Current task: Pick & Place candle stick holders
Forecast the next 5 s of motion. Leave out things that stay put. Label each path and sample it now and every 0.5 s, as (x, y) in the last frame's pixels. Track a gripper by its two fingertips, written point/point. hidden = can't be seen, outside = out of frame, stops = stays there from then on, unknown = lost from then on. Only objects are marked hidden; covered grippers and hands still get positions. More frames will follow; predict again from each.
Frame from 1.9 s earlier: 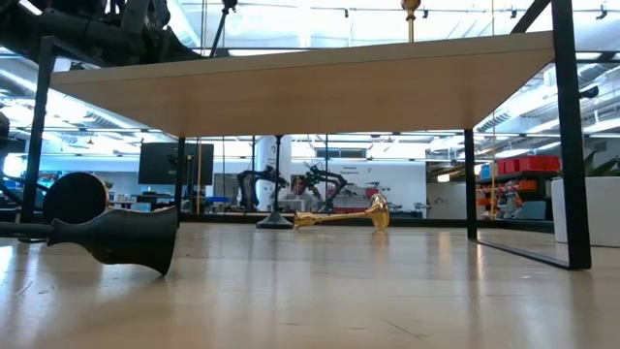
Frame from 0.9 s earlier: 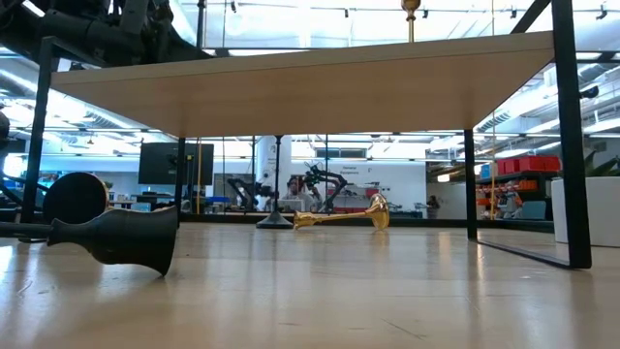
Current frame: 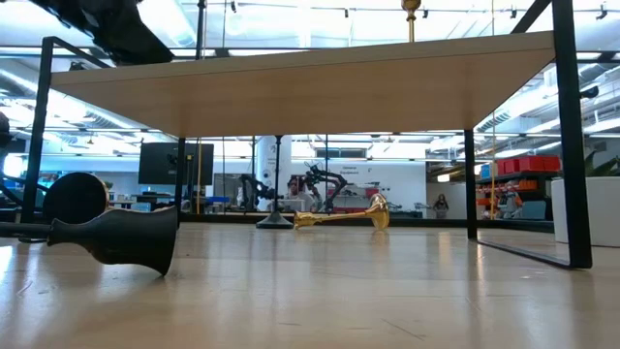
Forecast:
black candlestick holder: (276, 176) (276, 176) (276, 176) (276, 176) (276, 176) (276, 176) (276, 176) (278, 174) (264, 145) (238, 100) (201, 60)
robot's left gripper: (174, 68)/(173, 58) (168, 84)/(178, 83) (209, 113)/(217, 111) (251, 142)/(255, 138) (272, 161)/(275, 157) (282, 155)/(285, 148) (285, 153)/(287, 151) (285, 152)/(285, 152) (283, 130)/(283, 130) (256, 77)/(256, 77) (216, 25)/(216, 25)

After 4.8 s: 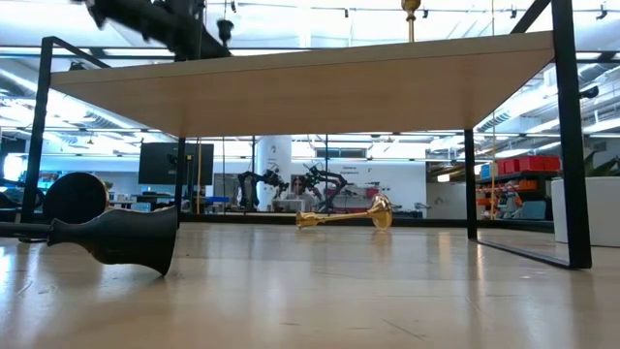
black candlestick holder: (223, 73) (169, 42) (115, 12) (131, 19) (125, 17) (158, 31) stops
robot's left gripper: (230, 55)/(230, 55) outside outside outside outside outside outside outside outside (182, 3)/outside (180, 7)/outside

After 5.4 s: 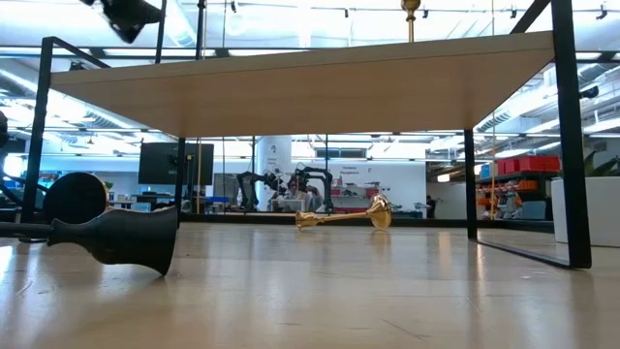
black candlestick holder: (77, 237) (77, 237) (77, 237) (77, 237) (77, 237) (77, 237) (77, 237) (77, 237) (77, 237) (77, 237) (91, 193)
robot's left gripper: (165, 15)/outside (123, 34)/(110, 1) (95, 28)/outside outside outside outside outside outside outside outside outside

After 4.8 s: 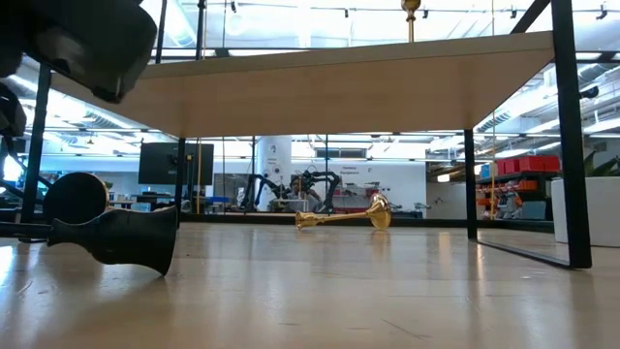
black candlestick holder: (77, 237) (111, 128) (131, 63) hidden hidden hidden hidden (102, 16) (108, 22) (115, 25) (120, 27)

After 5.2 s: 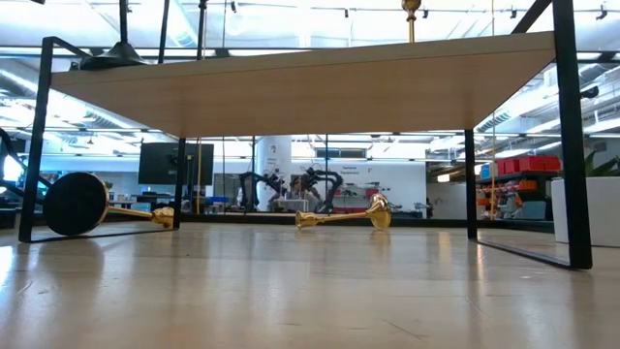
black candlestick holder: (121, 27) (121, 28) (120, 29) (118, 30) (111, 30) (108, 30) (108, 30) (108, 30) (100, 28) (100, 28) (109, 30)
robot's left gripper: outside outside outside outside outside outside outside (135, 13)/outside outside outside outside

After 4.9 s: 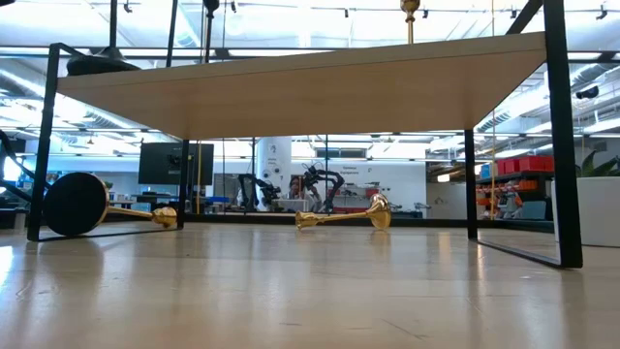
robot's left gripper: outside outside outside outside (99, 17)/outside (83, 51)/(92, 34) (98, 73)/(110, 68) (95, 77)/(104, 75) (68, 107)/(77, 106) (77, 114)/(89, 112) (88, 145)/(99, 143)

